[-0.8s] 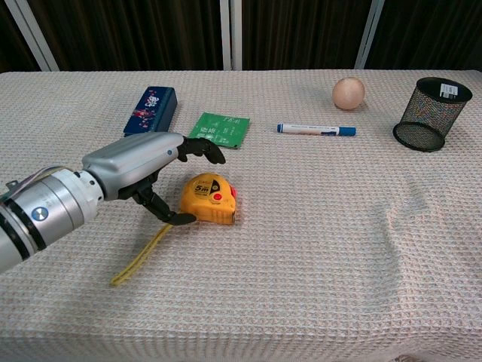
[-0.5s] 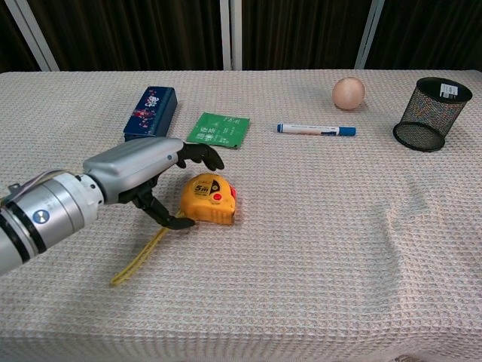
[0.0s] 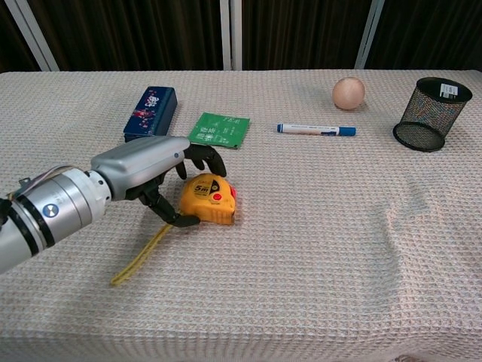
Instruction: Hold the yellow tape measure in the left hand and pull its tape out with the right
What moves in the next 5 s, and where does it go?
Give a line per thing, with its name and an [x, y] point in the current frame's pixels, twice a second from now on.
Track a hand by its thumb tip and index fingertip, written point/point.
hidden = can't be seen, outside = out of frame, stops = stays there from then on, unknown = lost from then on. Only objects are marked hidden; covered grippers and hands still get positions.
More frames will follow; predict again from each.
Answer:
yellow tape measure: [209, 198] [209, 195] [212, 188] [211, 100] [238, 79] [246, 69] [248, 74] [250, 77] [250, 76] [251, 72] [249, 70]
left robot hand: [198, 220]/[224, 174] [200, 217]/[225, 172] [203, 210]/[227, 164] [211, 127]/[213, 75] [243, 106]/[236, 55] [252, 95]/[240, 48] [256, 100]/[242, 52] [258, 104]/[244, 56] [258, 103]/[244, 56] [260, 99]/[245, 51] [255, 97]/[242, 49]
right robot hand: outside outside outside outside [332, 78]/[331, 8] [278, 65]/[284, 31] [273, 65]/[279, 42] [271, 61]/[277, 48] [274, 51]/[278, 45] [279, 38]/[275, 34] [287, 23]/[285, 18]

